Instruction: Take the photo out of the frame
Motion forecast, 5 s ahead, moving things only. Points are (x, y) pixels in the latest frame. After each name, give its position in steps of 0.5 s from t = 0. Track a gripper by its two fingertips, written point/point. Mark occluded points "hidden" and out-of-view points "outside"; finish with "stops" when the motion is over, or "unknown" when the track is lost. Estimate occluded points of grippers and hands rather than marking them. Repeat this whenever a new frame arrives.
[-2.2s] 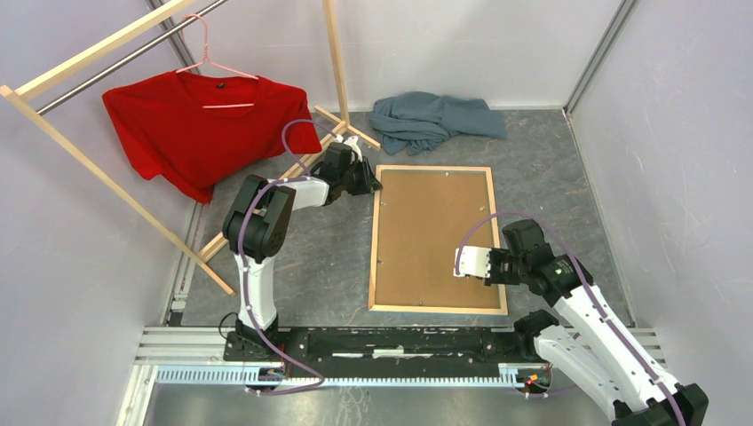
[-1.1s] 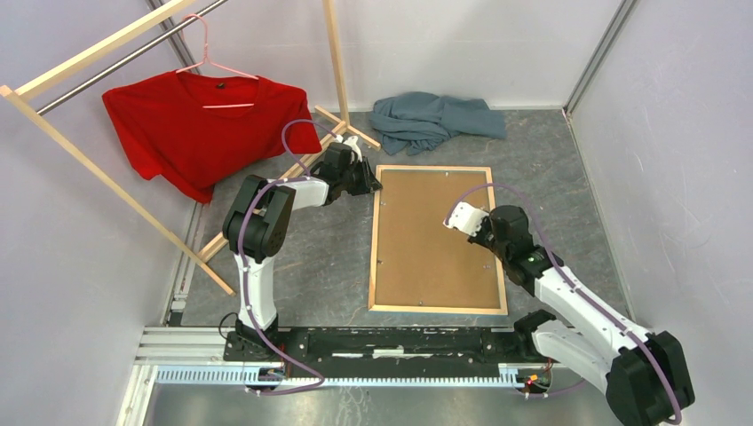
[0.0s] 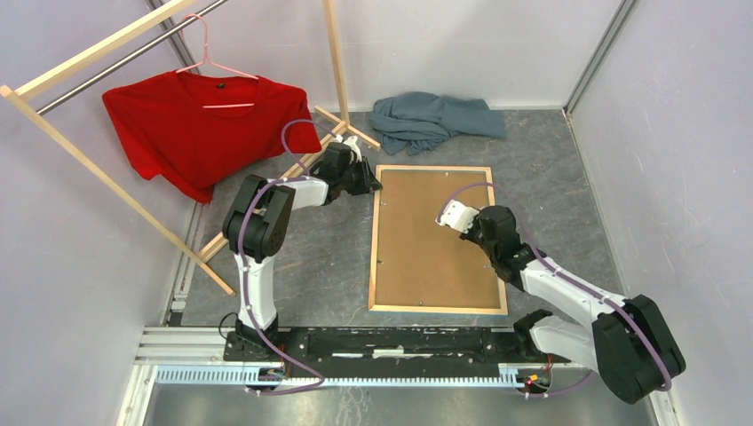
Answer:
robot's right gripper: (483, 220)/(486, 217) (482, 218)/(484, 215) (480, 218)/(482, 215) (460, 222)/(462, 217) (411, 198)/(413, 194) (393, 204)/(395, 200) stops

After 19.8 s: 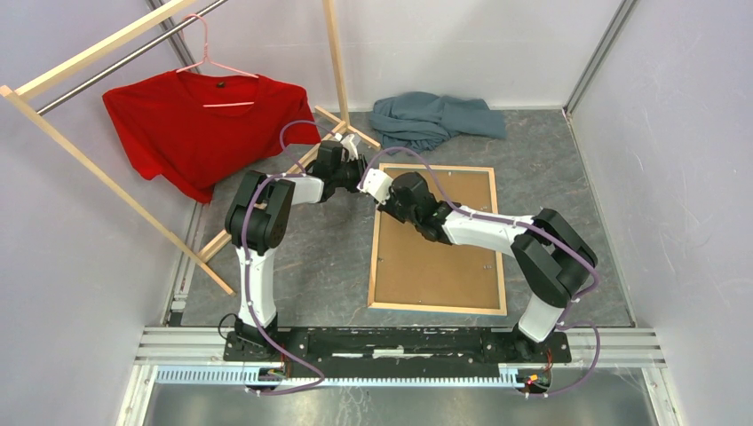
robot's right gripper: (393, 201)/(395, 197) (393, 198)/(395, 195) (393, 198)/(395, 194) (393, 199)/(395, 195) (393, 199)/(395, 195) (394, 200)/(396, 196) (398, 201)/(400, 197) (410, 239)/(411, 234) (405, 257)/(406, 252) (398, 257)/(398, 252) (395, 259)/(395, 255)

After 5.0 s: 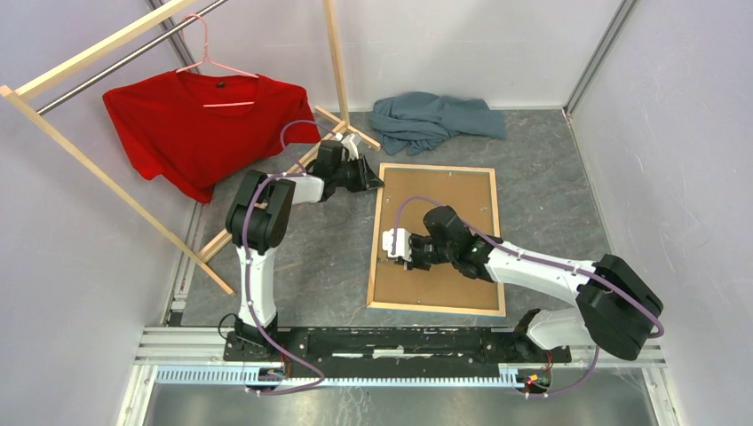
robot's right gripper: (395, 259)/(395, 255) (395, 256)/(395, 252) (395, 256)/(395, 252) (395, 256)/(395, 251) (395, 256)/(395, 251) (395, 255)/(396, 250) (400, 244)/(401, 239) (397, 249)/(398, 245) (396, 253)/(396, 248) stops

